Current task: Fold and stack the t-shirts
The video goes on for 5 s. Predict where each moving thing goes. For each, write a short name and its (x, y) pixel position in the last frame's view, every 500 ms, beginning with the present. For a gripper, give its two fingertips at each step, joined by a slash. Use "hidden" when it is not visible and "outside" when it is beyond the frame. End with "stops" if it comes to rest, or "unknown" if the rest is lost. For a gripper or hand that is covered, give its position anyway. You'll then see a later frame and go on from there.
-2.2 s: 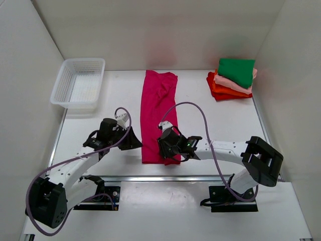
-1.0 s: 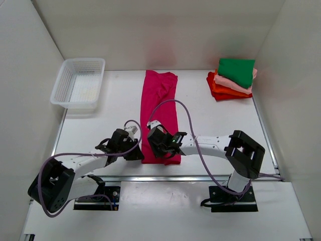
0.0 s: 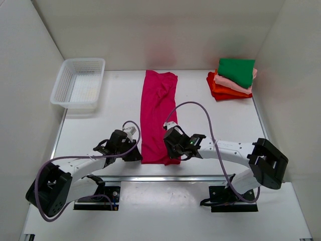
magenta t-shirt: (160, 118) (160, 118) (160, 118) (160, 118) (160, 118) (159, 122) (156, 128) (156, 120) (156, 116) stops
robot's left gripper: (141, 158)/(142, 158) (141, 154)/(144, 154) (139, 150)/(145, 150) (137, 160)/(143, 160) (142, 157)/(147, 157) (145, 161)/(145, 161) (142, 177)/(142, 177) (144, 144)/(144, 144) (139, 126)/(139, 126) (140, 116)/(140, 116) (128, 106)/(135, 104)
robot's right gripper: (169, 154)/(172, 153) (166, 146)/(171, 143) (171, 142)/(180, 139) (177, 156)/(187, 153) (177, 160)/(185, 158) (176, 162)/(177, 162) (177, 176)/(178, 175) (177, 140)/(179, 139) (175, 125)/(176, 125) (173, 112)/(174, 112) (174, 109)/(183, 107)

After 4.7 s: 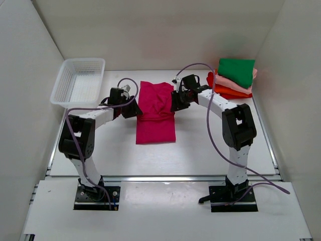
magenta t-shirt: (156, 113) (156, 113) (156, 113) (157, 116) (161, 129) (163, 125) (164, 118) (164, 112) (164, 108) stops
robot's left gripper: (137, 114)/(142, 113) (131, 119)/(138, 117) (131, 141)/(139, 140) (141, 137)/(141, 137) (144, 149)/(144, 149) (144, 138)/(144, 138) (148, 110)/(148, 110) (149, 104)/(149, 104) (137, 93)/(141, 91) (146, 106)/(152, 106) (142, 91)/(148, 91)
robot's right gripper: (171, 111)/(175, 110) (176, 119)/(183, 118) (170, 138)/(179, 137) (170, 138)/(171, 138) (176, 152)/(178, 152) (182, 139)/(183, 139) (184, 118)/(185, 118) (181, 105)/(182, 105) (176, 88)/(177, 88) (171, 87)/(175, 87) (179, 91)/(185, 91)

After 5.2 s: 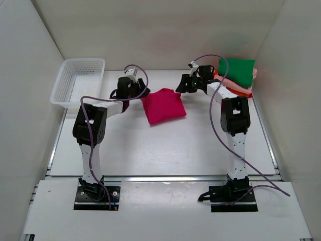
magenta t-shirt: (164, 106) (164, 110) (163, 121) (161, 124) (160, 128) (159, 126) (158, 119) (155, 117) (154, 115) stops
robot's left gripper: (143, 91)/(150, 91) (150, 97)/(150, 97) (146, 111)/(146, 111) (142, 120)/(142, 120) (139, 127)/(139, 127) (137, 114)/(137, 114) (136, 107)/(136, 107) (132, 108)/(132, 108) (127, 109)/(132, 106) (130, 98)/(136, 96) (142, 112)/(145, 110)
robot's right gripper: (176, 91)/(182, 91) (176, 99)/(177, 99) (178, 110)/(178, 109) (179, 126)/(180, 125) (180, 126)/(180, 125) (176, 111)/(177, 111) (170, 100)/(171, 100) (162, 98)/(162, 97) (157, 103)/(165, 100) (171, 98)/(184, 97) (163, 109)/(176, 109)

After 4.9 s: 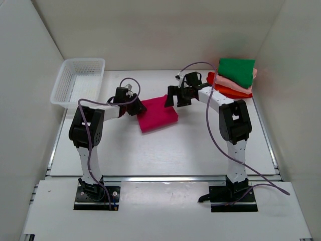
magenta t-shirt: (156, 114) (156, 115) (156, 116) (183, 95) (198, 78) (214, 67) (229, 58) (231, 56) (234, 54) (233, 60) (233, 65)
robot's left gripper: (142, 112)/(146, 110) (142, 113)/(145, 111) (141, 115)/(144, 113) (134, 121)/(138, 119) (132, 119)/(136, 117) (133, 122)/(137, 120) (134, 124)/(138, 122) (135, 124)/(139, 122) (135, 126)/(139, 124) (136, 127)/(140, 125) (135, 128)/(140, 126)
robot's right gripper: (165, 107)/(177, 106) (163, 112)/(176, 111) (166, 116)/(167, 115) (184, 93)/(186, 93) (203, 70)/(205, 70) (227, 57)/(229, 57) (235, 49)/(237, 49) (235, 44)/(237, 44) (241, 50)/(243, 50) (243, 67)/(245, 66) (241, 57)/(254, 54)

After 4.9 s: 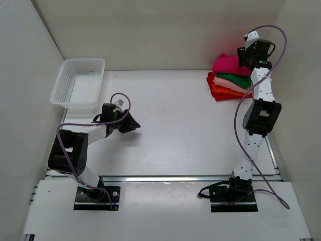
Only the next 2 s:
robot's right gripper: (240, 61)/(251, 58) (244, 43)/(247, 43) (234, 79)/(236, 79) (233, 67)/(249, 66) (225, 83)/(246, 85)

